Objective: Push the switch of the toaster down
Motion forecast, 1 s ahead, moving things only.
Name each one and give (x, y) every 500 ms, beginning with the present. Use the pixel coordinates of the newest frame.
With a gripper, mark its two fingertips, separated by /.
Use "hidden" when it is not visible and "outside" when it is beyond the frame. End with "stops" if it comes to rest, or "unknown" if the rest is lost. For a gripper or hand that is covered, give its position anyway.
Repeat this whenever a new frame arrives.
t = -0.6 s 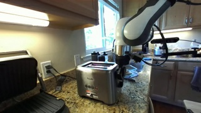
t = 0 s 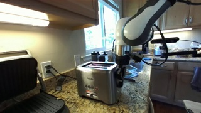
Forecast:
gripper: (121, 85)/(121, 85) (123, 83)/(121, 86) (141, 61)/(141, 64)

